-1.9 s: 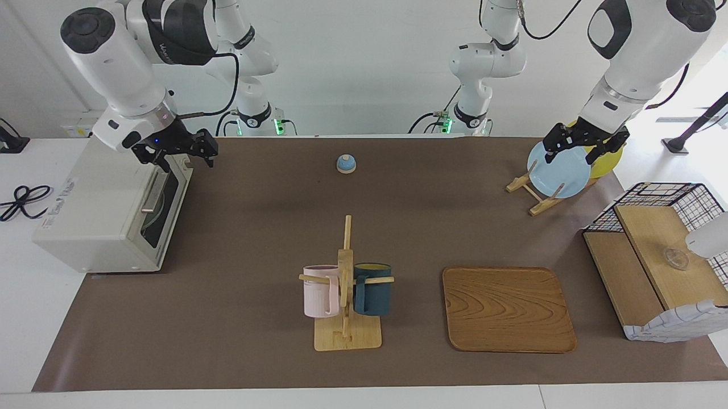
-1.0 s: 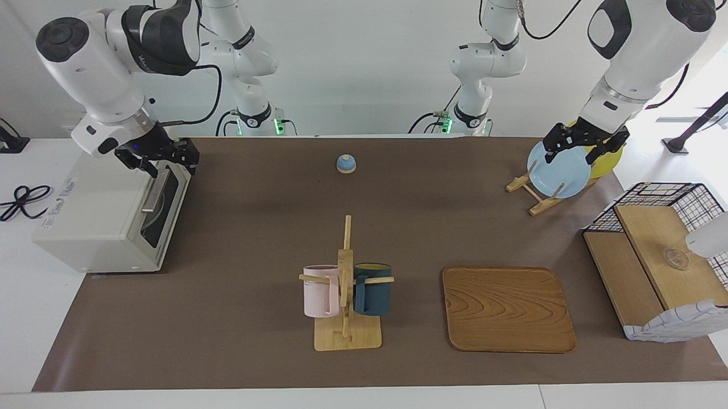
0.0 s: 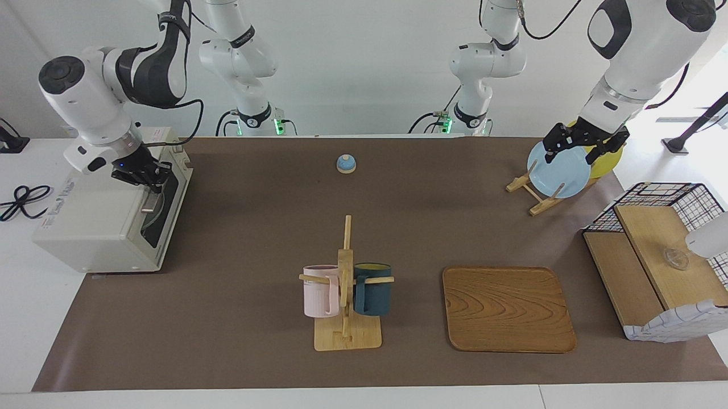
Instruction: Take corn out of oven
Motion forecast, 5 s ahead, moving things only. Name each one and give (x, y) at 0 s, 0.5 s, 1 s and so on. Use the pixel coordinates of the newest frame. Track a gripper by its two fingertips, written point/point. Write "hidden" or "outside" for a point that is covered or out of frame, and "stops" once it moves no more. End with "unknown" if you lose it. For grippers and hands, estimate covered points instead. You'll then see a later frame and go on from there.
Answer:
toaster oven door: (166, 211) (166, 211) (168, 211) (173, 211) (183, 214) (192, 219) (197, 222) stops
light green plate: hidden hidden hidden (146, 209) (149, 209) (155, 209) (159, 209) stops
yellow corn cob: hidden hidden hidden (139, 207) (144, 207) (151, 206) (158, 206) stops
robot's right gripper: (158, 190)/(158, 190) (153, 189)/(153, 189) (156, 190)/(156, 190) (179, 194)/(179, 194) (207, 208)/(207, 208) (221, 220)/(221, 220) (230, 229)/(230, 229) (236, 232)/(236, 232) (252, 229)/(252, 229) (209, 209)/(218, 208) (192, 202)/(201, 202)

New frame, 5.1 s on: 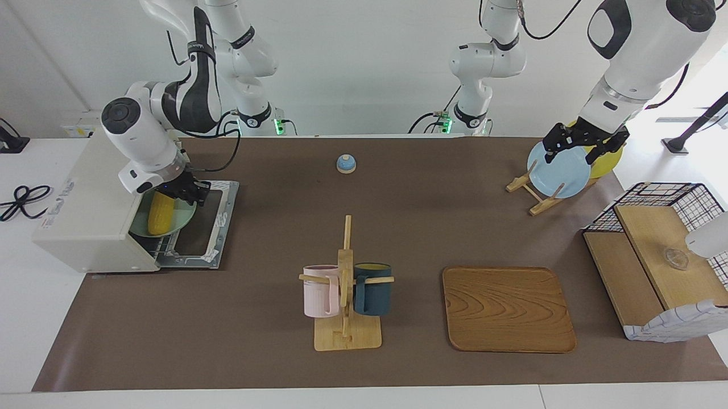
light green plate: (163, 209) (163, 209) (161, 208) (164, 206) (191, 208) (249, 203) (298, 202) (341, 202) (347, 206) stops
yellow corn cob: (162, 207) (161, 207) (159, 207) (162, 205) (189, 206) (239, 198) (289, 198) (333, 200) (339, 204) stops
robot's left gripper: (551, 160)/(589, 160) (551, 160)/(589, 160) (551, 160)/(589, 160) (551, 160)/(589, 160) (552, 160)/(590, 160) (552, 161)/(590, 161) (551, 161)/(590, 161) (550, 162)/(589, 162) (543, 162)/(582, 164) (532, 165)/(571, 167) (490, 170)/(528, 176)
robot's right gripper: (192, 203)/(201, 204) (193, 202)/(204, 203) (188, 205)/(196, 205) (191, 204)/(194, 204) (222, 200)/(223, 200) (280, 193)/(281, 193) (338, 195)/(338, 195) (370, 197)/(371, 197) (375, 205)/(377, 205) (350, 188)/(364, 188) (282, 193)/(282, 193)

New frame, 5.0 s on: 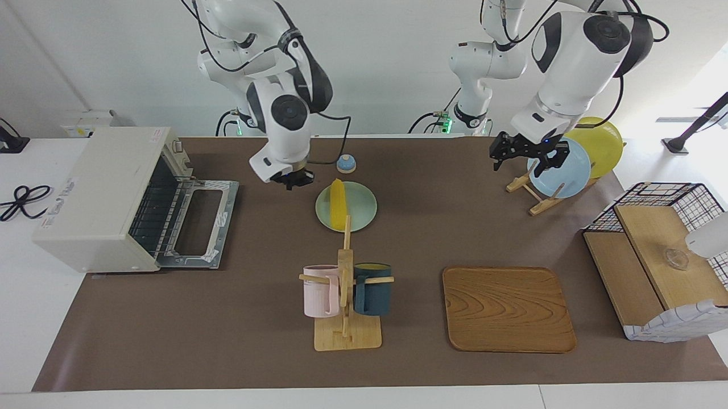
toaster oven door: (199, 224) (199, 224) (199, 224) (199, 224) (199, 224) (196, 221) (183, 214) (167, 212) stops
yellow corn cob: (338, 204) (338, 204) (338, 204) (338, 204) (338, 204) (341, 206) (346, 207) (410, 219) (464, 260) (487, 285) (504, 304)
robot's left gripper: (496, 169)/(534, 175) (424, 185)/(459, 188) (363, 197)/(395, 201) (334, 212)/(364, 216) (326, 211)/(355, 215) (330, 214)/(349, 217) (337, 216)/(353, 217) (395, 223)/(413, 223) (458, 273)/(475, 272) (497, 309)/(514, 308) (499, 320)/(517, 320)
robot's right gripper: (288, 189)/(289, 189) (258, 200)/(258, 200) (244, 204)/(244, 204) (238, 202)/(238, 202) (237, 202)/(237, 202) (234, 198)/(234, 198) (205, 182)/(205, 182) (163, 166)/(164, 166) (182, 164)/(184, 164) (193, 159)/(198, 159) (197, 158)/(206, 157)

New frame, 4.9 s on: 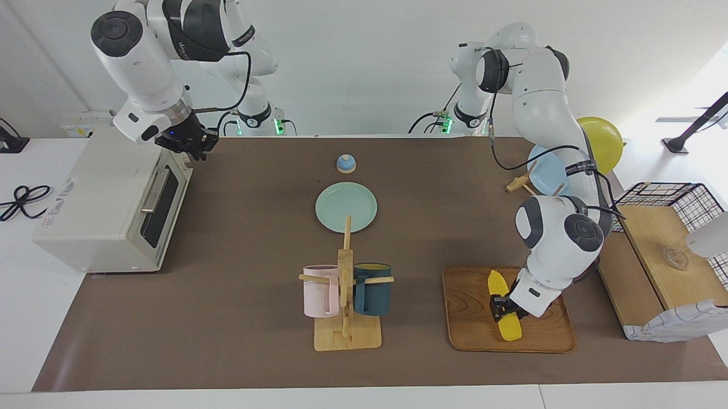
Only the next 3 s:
robot's left gripper: (499, 320)/(517, 319) (494, 318)/(528, 318) (530, 288)/(566, 286) (552, 217)/(590, 215) (559, 160)/(595, 157) (548, 146)/(582, 144) (550, 163)/(585, 161)
robot's right gripper: (198, 158)/(202, 157) (185, 156)/(218, 154) (176, 157)/(216, 155) (166, 157)/(207, 155) stops

